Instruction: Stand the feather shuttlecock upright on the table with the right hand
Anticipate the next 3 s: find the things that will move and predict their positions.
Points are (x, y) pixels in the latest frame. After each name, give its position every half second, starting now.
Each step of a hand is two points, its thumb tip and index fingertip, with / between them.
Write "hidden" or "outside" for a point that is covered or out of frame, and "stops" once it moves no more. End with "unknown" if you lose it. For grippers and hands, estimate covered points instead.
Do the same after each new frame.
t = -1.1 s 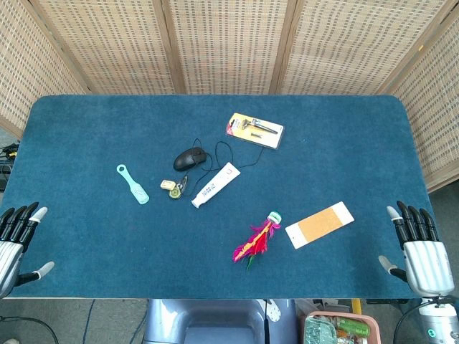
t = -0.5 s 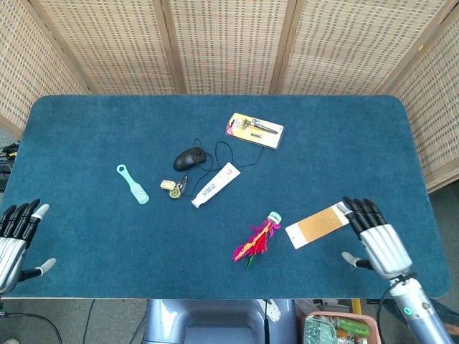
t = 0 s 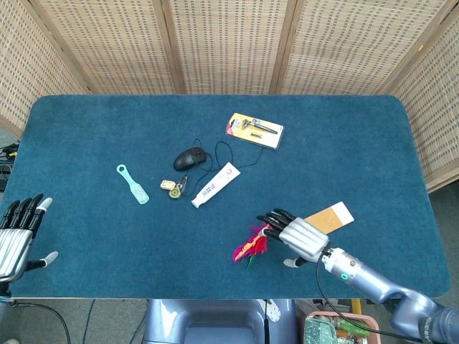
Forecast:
colorful feather shuttlecock: (257, 239) (257, 239) (255, 239) (249, 242) (236, 248) (246, 245) (244, 245)
right robot hand: (286, 262)/(265, 231) (262, 258)/(243, 238) (256, 249)/(246, 239) (249, 246)/(244, 239) (241, 245)/(236, 235) (259, 242)/(256, 236) (266, 249)/(258, 220)

